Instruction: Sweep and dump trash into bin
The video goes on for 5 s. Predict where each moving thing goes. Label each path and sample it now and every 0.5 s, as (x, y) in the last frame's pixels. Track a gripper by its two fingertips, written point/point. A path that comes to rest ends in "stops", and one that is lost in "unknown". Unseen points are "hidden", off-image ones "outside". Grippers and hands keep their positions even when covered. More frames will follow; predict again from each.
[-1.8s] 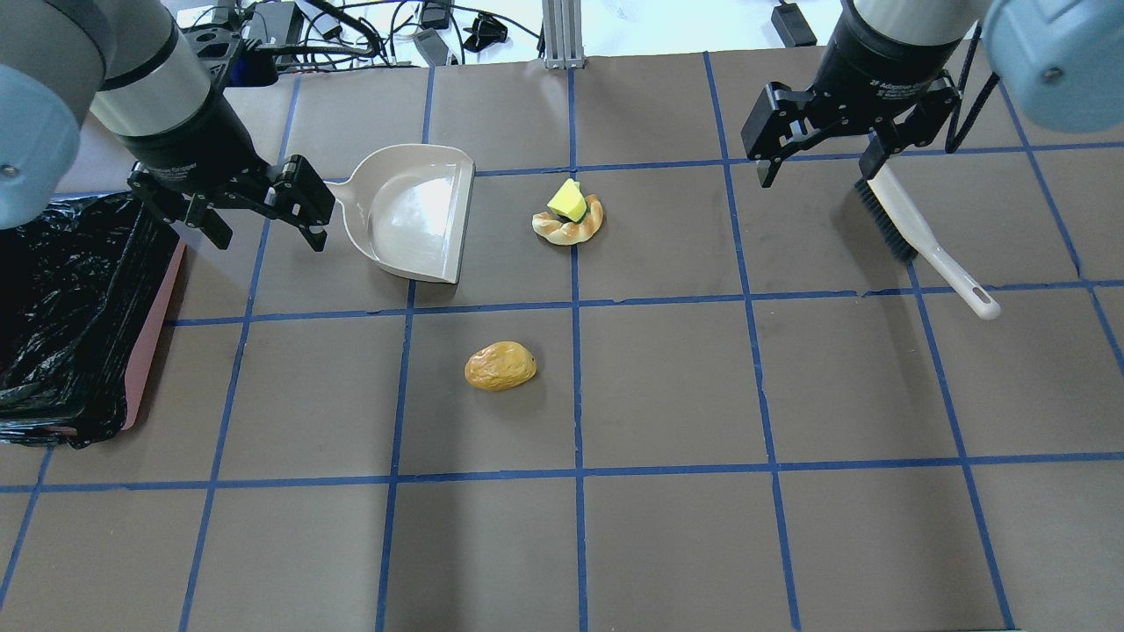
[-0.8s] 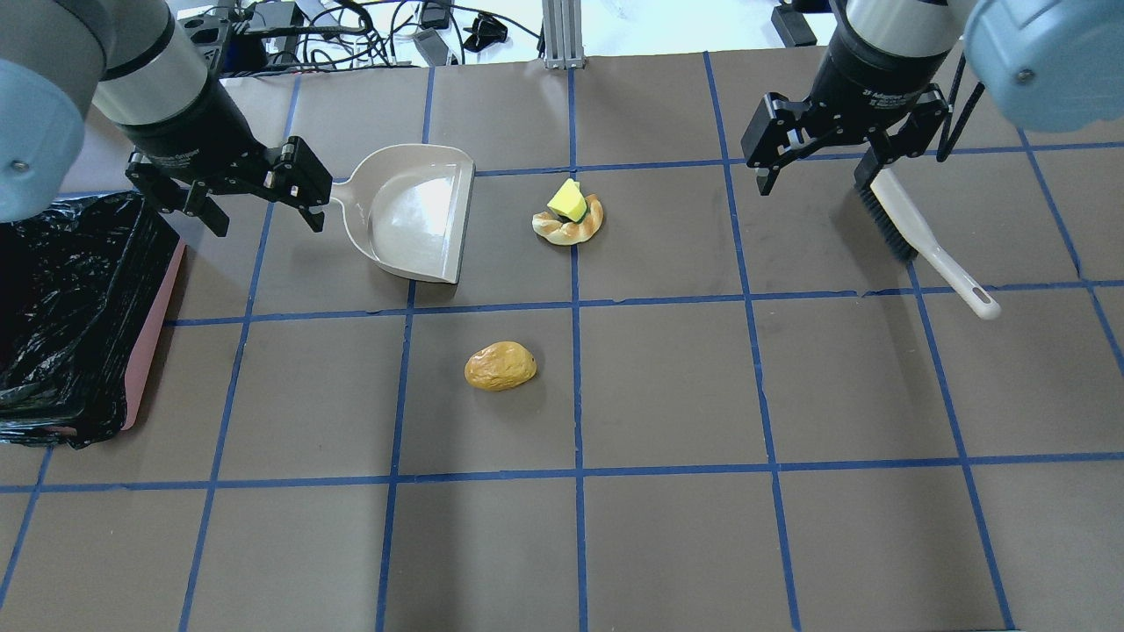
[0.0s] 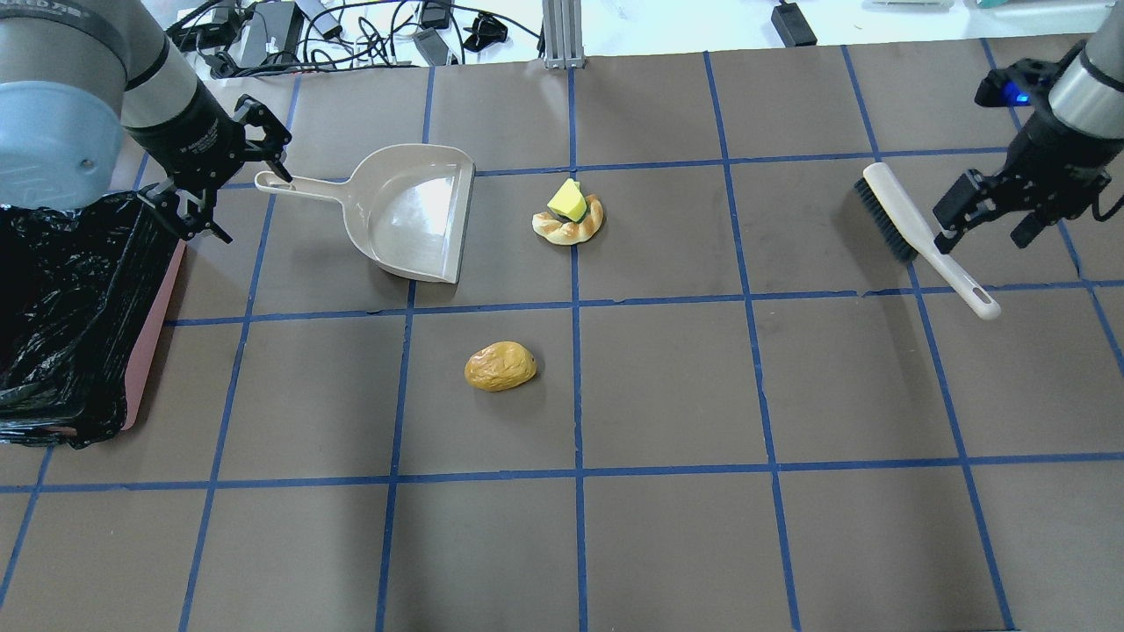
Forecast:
beige dustpan: (393, 209) (393, 209) (393, 209) (393, 209) (395, 208) (395, 206) (391, 201) (416, 195) (444, 188) (444, 188) (433, 198)
white hand brush with black bristles: (922, 233) (922, 233) (922, 233) (922, 233) (925, 227) (913, 219) (860, 215) (776, 221) (644, 222) (547, 209) (532, 217)
yellow and green sponge: (567, 200) (567, 200) (567, 200) (567, 200) (567, 200) (567, 200) (567, 200) (567, 200) (551, 200) (480, 201) (435, 211)
curved croissant: (571, 223) (571, 223) (571, 223) (571, 223) (571, 223) (571, 223) (571, 223) (571, 223) (557, 223) (493, 223) (452, 234)
robot's left gripper: (231, 239)/(287, 185) (254, 217)/(282, 159) (275, 196)/(294, 141) (288, 196)/(304, 143) (293, 204)/(307, 152) (300, 190)/(304, 171) (293, 182)/(298, 163) (339, 170)/(343, 151) (348, 174)/(351, 155) stops
robot's right gripper: (940, 245)/(1012, 239) (940, 302)/(998, 277) (944, 313)/(990, 287) (956, 304)/(984, 289) (966, 296)/(982, 288) (967, 286)/(986, 281) (868, 284)/(888, 281) (756, 291)/(777, 290) (643, 285)/(662, 284) (544, 283)/(563, 283) (501, 261)/(521, 262)

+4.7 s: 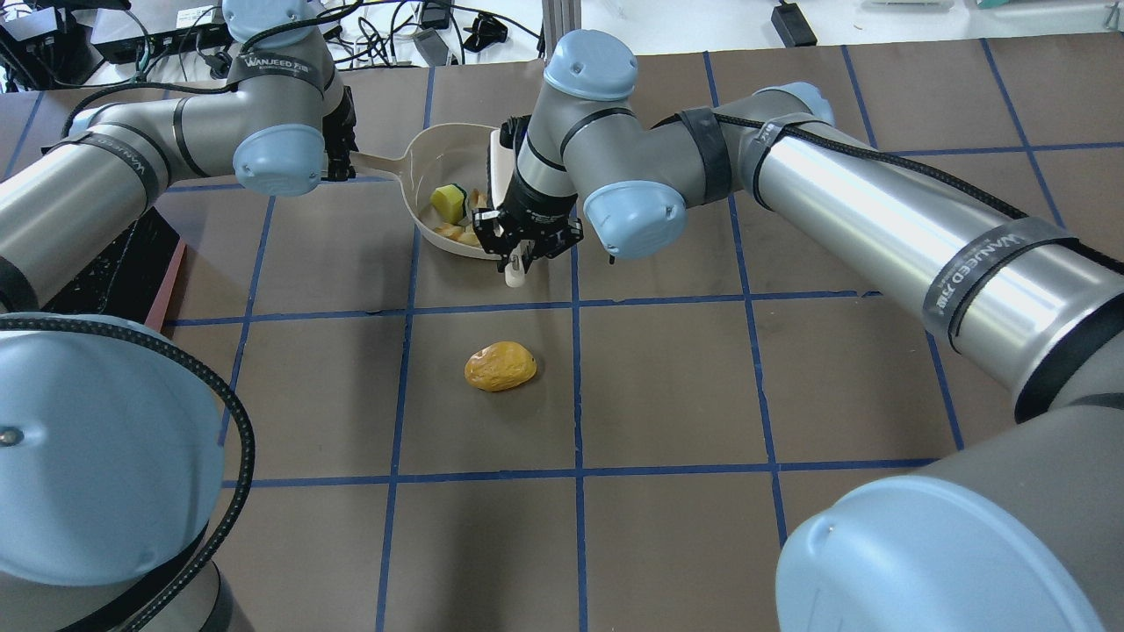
beige dustpan: (444, 188) (424, 207) (403, 226) (392, 266) (384, 313) (376, 360) (380, 354) stops
white hand brush with black bristles: (504, 204) (555, 227) (605, 251) (612, 289) (606, 330) (601, 372) (564, 362) (487, 341) (462, 329) (490, 326) (506, 364)
yellow and green sponge: (448, 202) (424, 218) (400, 233) (390, 273) (384, 319) (378, 365) (384, 360) stops
curved croissant: (465, 223) (442, 243) (418, 262) (408, 303) (403, 350) (397, 397) (404, 390) stops
golden oval bread roll: (501, 365) (501, 365) (501, 365) (501, 365) (501, 365) (501, 365) hidden hidden (479, 374) (479, 374) hidden
robot's left gripper: (350, 176)/(352, 157) (347, 175)/(351, 156) (306, 185)/(313, 165) (254, 250)/(265, 230) (252, 315)/(263, 293) (264, 334)/(273, 312) (272, 335)/(279, 313) stops
robot's right gripper: (503, 265)/(522, 266) (537, 277)/(557, 278) (610, 324)/(632, 325) (622, 378)/(645, 382) (586, 410)/(608, 416) (565, 427)/(587, 433) (538, 424)/(559, 430) (467, 395)/(487, 398) (425, 375)/(446, 375) (458, 362)/(480, 361) (524, 434)/(547, 437)

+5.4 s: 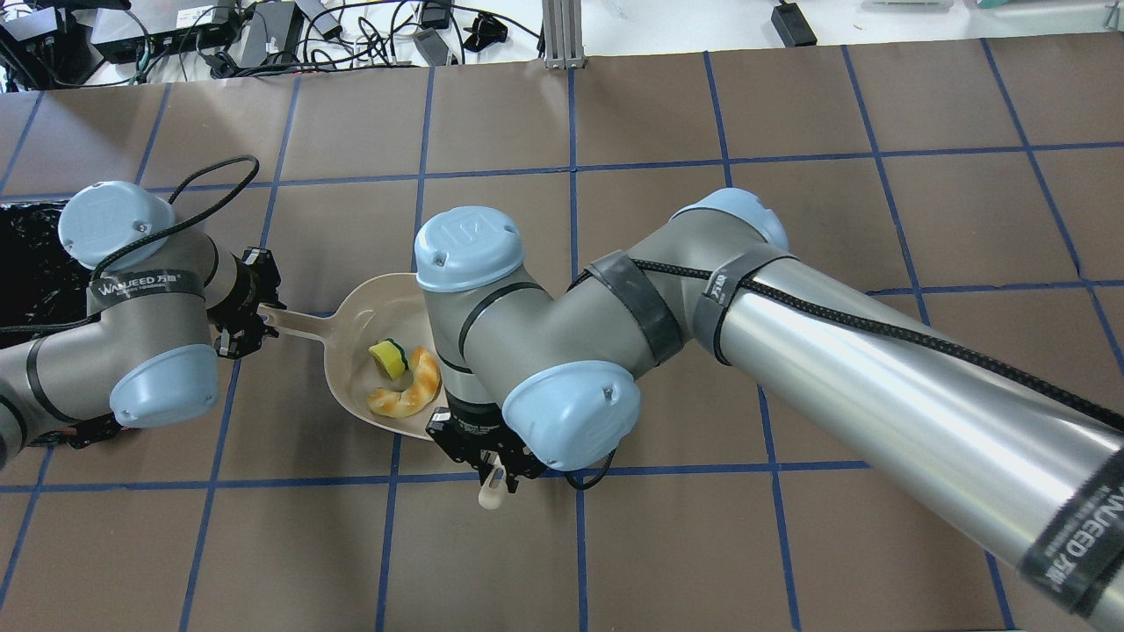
beige dustpan: (383, 353) (383, 353) (381, 348) (367, 329) (291, 270) (163, 240) (83, 240) (16, 251) (13, 258) (9, 264) hidden
white hand brush with black bristles: (511, 423) (432, 392) (464, 348) (564, 290) (723, 221) (866, 215) (907, 209) (909, 199) (906, 213) (904, 227) (903, 233)
yellow and green sponge: (386, 358) hidden (360, 341) (353, 320) (285, 254) (162, 219) (77, 215) (2, 218) hidden hidden hidden
curved croissant: (407, 388) hidden (386, 381) (374, 366) (299, 309) (176, 278) (87, 273) (5, 274) hidden hidden hidden
golden oval bread roll: hidden hidden hidden (395, 281) (338, 232) (223, 200) (132, 199) (41, 216) (26, 236) (12, 256) hidden
robot's left gripper: (275, 334)/(281, 312) (275, 334)/(282, 312) (272, 325)/(279, 303) (263, 314)/(272, 292) (183, 233)/(196, 211) (48, 194)/(63, 171) outside outside outside outside outside
robot's right gripper: (489, 477)/(511, 482) (397, 439)/(420, 443) (411, 433)/(434, 436) (567, 370)/(589, 371) (729, 274)/(752, 274) (867, 279)/(891, 279) (942, 274)/(964, 272) (928, 270)/(948, 268) (926, 282)/(946, 279) (930, 277)/(992, 270) (993, 226)/(1080, 217)

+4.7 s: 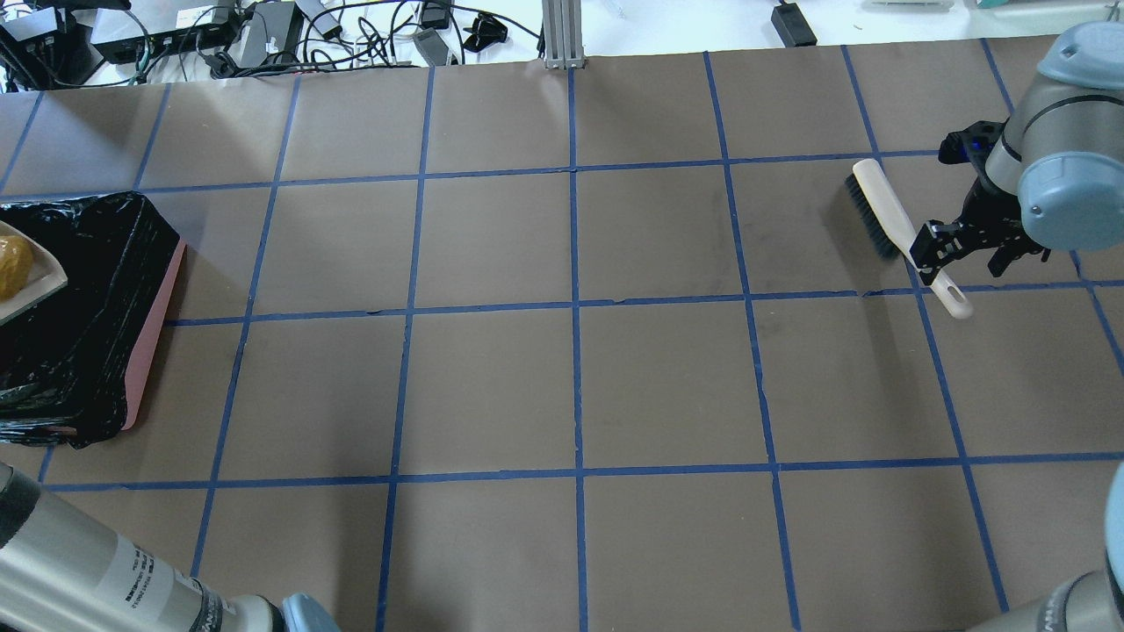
robot's right gripper: (950, 263)/(1025, 255) (1012, 180)/(1107, 175) (917, 158)/(1018, 166) (787, 217)/(888, 210) (785, 220)/(890, 208) (786, 200)/(891, 188) (793, 176)/(900, 164) (802, 171)/(911, 159) (801, 165)/(912, 153) (801, 161)/(911, 149) (800, 153)/(910, 141)

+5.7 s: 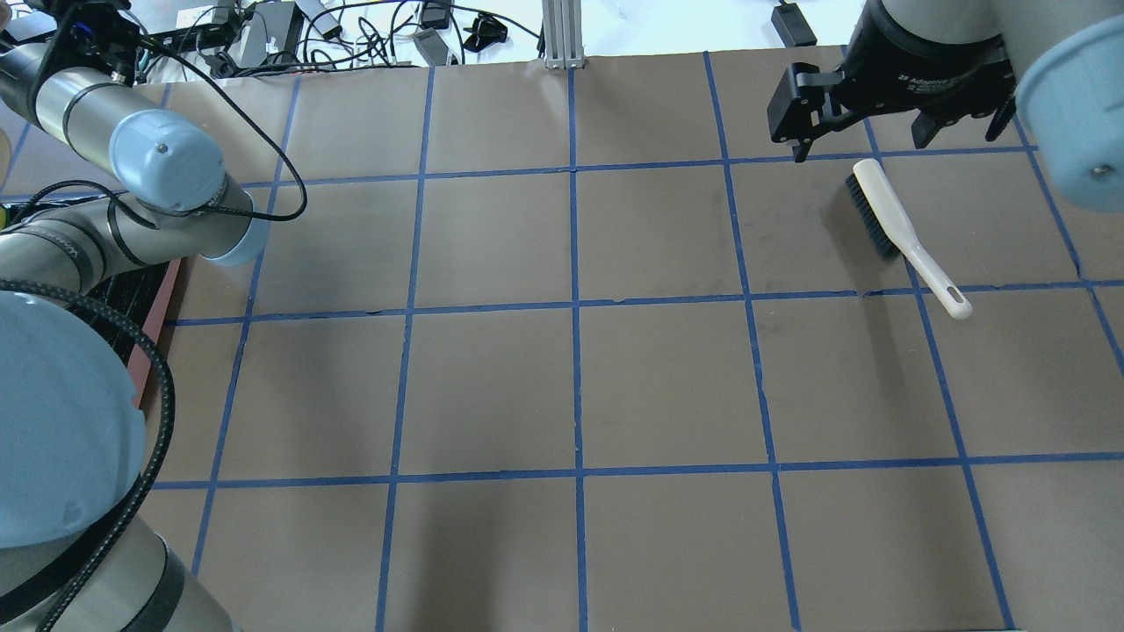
beige dustpan: (2, 154) (5, 142) (13, 152) (51, 166) (98, 160) (225, 176) (351, 191) (377, 190) (372, 202) (371, 211) (379, 208)
yellow and green sponge: (2, 216) hidden (84, 253) stops
robot's left gripper: outside outside outside outside (55, 42)/(84, 30) (203, 128)/(216, 108) (252, 160)/(261, 141) (273, 169)/(279, 150) (268, 182)/(274, 163) (271, 190)/(278, 172) (280, 179)/(288, 161)
robot's right gripper: (802, 151)/(912, 139) (803, 151)/(912, 139) (803, 151)/(912, 139) (803, 150)/(912, 139) (768, 143)/(873, 139) (753, 151)/(855, 148) (752, 154)/(854, 151) (745, 162)/(841, 158) (743, 148)/(840, 145) (737, 136)/(833, 133) (736, 145)/(831, 140)

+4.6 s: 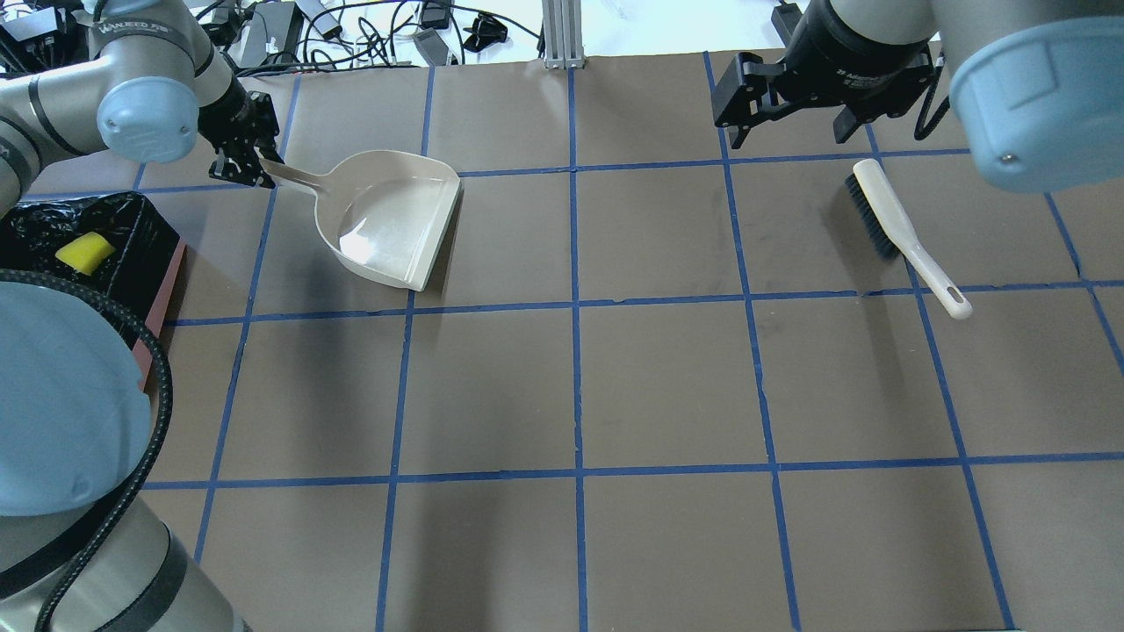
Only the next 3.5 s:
robot's left gripper: (271, 189)/(279, 171) (281, 179)/(289, 161) (285, 183)/(291, 165) (283, 187)/(291, 165) (264, 185)/(283, 139) (202, 149)/(252, 113) (154, 130)/(236, 118) (198, 159)/(281, 151)
robot's right gripper: (737, 138)/(833, 134) (735, 146)/(830, 142) (736, 149)/(831, 144) (734, 155)/(829, 149) (734, 170)/(829, 164) (734, 180)/(829, 174) (740, 176)/(836, 167) (746, 172)/(844, 162)

